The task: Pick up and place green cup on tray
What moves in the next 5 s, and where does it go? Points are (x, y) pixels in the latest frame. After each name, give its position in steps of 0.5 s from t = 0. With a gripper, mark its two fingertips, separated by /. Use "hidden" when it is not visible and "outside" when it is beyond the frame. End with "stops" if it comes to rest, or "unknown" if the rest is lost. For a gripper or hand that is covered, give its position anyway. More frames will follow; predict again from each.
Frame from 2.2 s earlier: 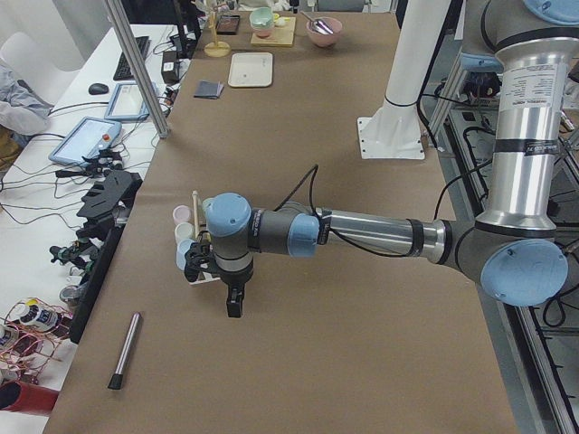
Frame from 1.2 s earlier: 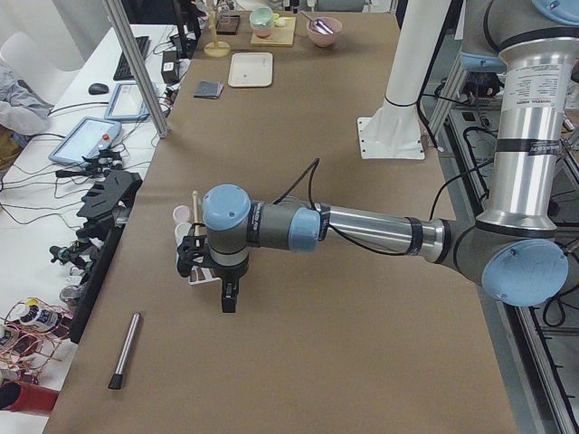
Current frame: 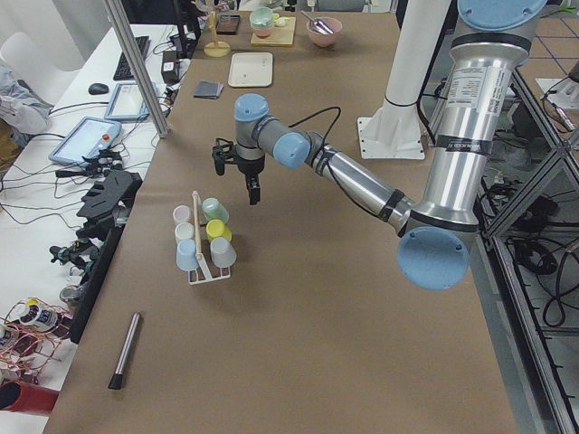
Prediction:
robot's left gripper: (253, 204)/(249, 183) (267, 190)/(262, 173) (266, 189)/(261, 173) (267, 200)/(261, 184) (258, 218)/(252, 200) (248, 212)/(245, 193) (245, 214)/(243, 195) (242, 209)/(243, 192) (241, 196)/(246, 186) (239, 191)/(248, 194) (238, 183)/(248, 201)
robot's right gripper: (294, 13)/(291, 6) (279, 20)/(277, 13) (266, 40)/(265, 33) (266, 53)/(264, 45) (265, 55)/(262, 48) (265, 56)/(263, 49) (265, 56)/(263, 51) stops

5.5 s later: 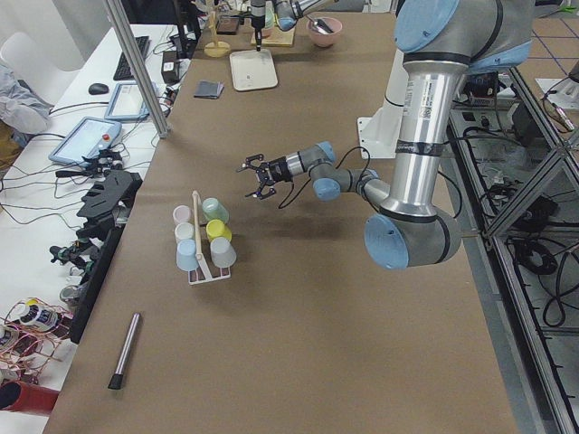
pale green cup: (215, 211) (215, 211) (215, 211) (215, 211) (215, 211) (216, 210) (216, 209) (216, 209) (216, 207) (215, 202) (213, 198)
cream rectangular tray: (253, 70) (249, 61) (247, 46) (246, 50) (244, 59) (255, 87) (269, 118) (275, 130) (274, 131) (270, 128) (263, 129)
robot's left gripper: (237, 173)/(245, 196) (234, 180)/(240, 201) (228, 201)/(234, 220) (224, 198)/(228, 217) (217, 200)/(221, 220) (214, 202)/(218, 223) (212, 204)/(216, 226) (212, 205)/(216, 226) (211, 205)/(215, 224) (211, 202)/(214, 220) (209, 195)/(212, 214)
robot's right gripper: (261, 53)/(261, 52) (257, 41)/(257, 40) (255, 26)/(255, 26) (252, 24)/(252, 24) (257, 42)/(257, 42) (269, 77)/(269, 77) (282, 101)/(282, 101) (285, 107)/(285, 106) (286, 106)/(286, 106) (284, 104)/(284, 104) (272, 103)/(272, 103)

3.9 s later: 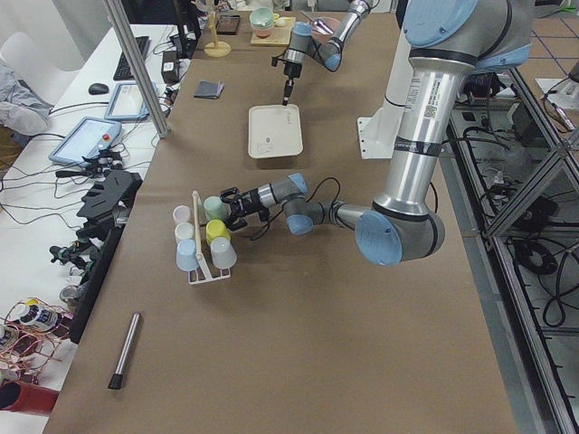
pale green cup: (216, 209) (215, 203) (214, 199) (211, 197) (211, 192) (212, 184) (214, 177) (220, 171) (232, 158) (244, 145) (251, 137)
cream rectangular tray: (275, 131) (271, 129) (265, 129) (257, 132) (254, 133) stops
robot's left gripper: (212, 206)/(215, 225) (211, 204)/(214, 222) (210, 196)/(213, 214) (208, 194)/(210, 213) (208, 188)/(210, 208) (206, 177)/(209, 199) (207, 168)/(213, 191) (212, 158)/(223, 174) (215, 131)/(229, 140) (230, 135)/(244, 137) (242, 130)/(255, 126)
robot's right gripper: (286, 106)/(285, 106) (286, 105)/(286, 105) (276, 102)/(276, 102) (268, 107)/(268, 107) (267, 108)/(267, 108) (267, 108)/(268, 107) (264, 99)/(265, 98) (267, 75)/(269, 73) (274, 47)/(273, 40) (282, 23)/(276, 12) (293, 2)/outside

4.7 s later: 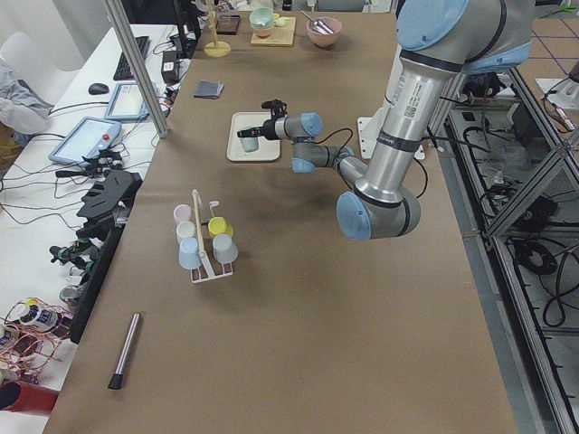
pale green cup: (249, 140) (253, 136) (257, 131) (261, 127) (262, 125) (262, 123) (257, 124) (251, 125) (251, 127) (248, 128) (246, 129)
robot's left gripper: (238, 135)/(251, 133) (242, 126)/(254, 122) (246, 123)/(257, 117) (251, 127)/(261, 119) (253, 127)/(263, 118) (252, 123)/(262, 115) (245, 124)/(254, 115) (242, 126)/(250, 118) (242, 127)/(251, 118) (242, 127)/(251, 118) (242, 122)/(252, 113)
robot's right gripper: (285, 13)/(278, 1) outside (295, 3)/outside stops

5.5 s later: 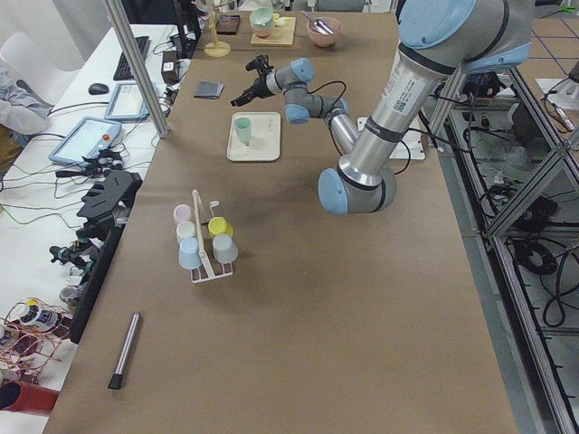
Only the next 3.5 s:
robot's left gripper: (234, 105)/(246, 95) (209, 118)/(222, 106) (186, 149)/(202, 133) (166, 195)/(183, 175) (172, 268)/(186, 238) (200, 304)/(206, 270) (214, 296)/(217, 263) (223, 309)/(227, 275)

